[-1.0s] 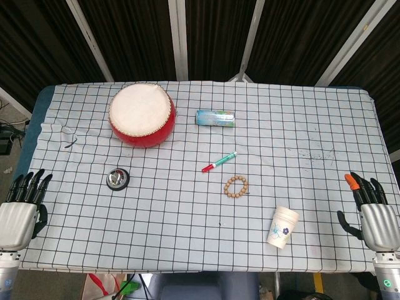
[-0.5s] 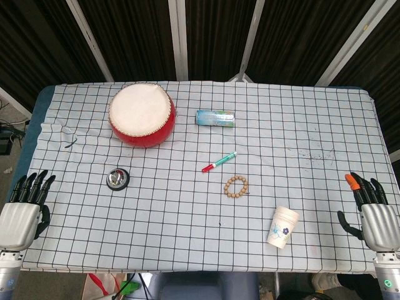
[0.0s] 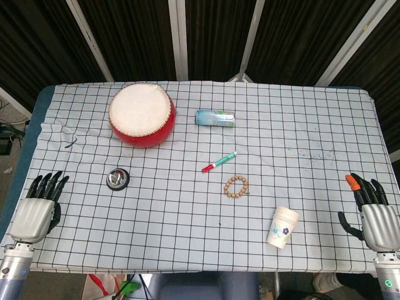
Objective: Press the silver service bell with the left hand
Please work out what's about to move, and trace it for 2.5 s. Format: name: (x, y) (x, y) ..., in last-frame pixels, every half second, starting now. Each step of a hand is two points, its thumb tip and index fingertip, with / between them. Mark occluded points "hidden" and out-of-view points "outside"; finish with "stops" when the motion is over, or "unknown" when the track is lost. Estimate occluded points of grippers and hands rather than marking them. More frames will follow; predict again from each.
left robot hand: (57, 203)/(68, 176) (88, 188)/(99, 165) (108, 181)/(118, 162) (124, 177)/(131, 160) (125, 178)/(131, 162) (99, 173)/(109, 146)

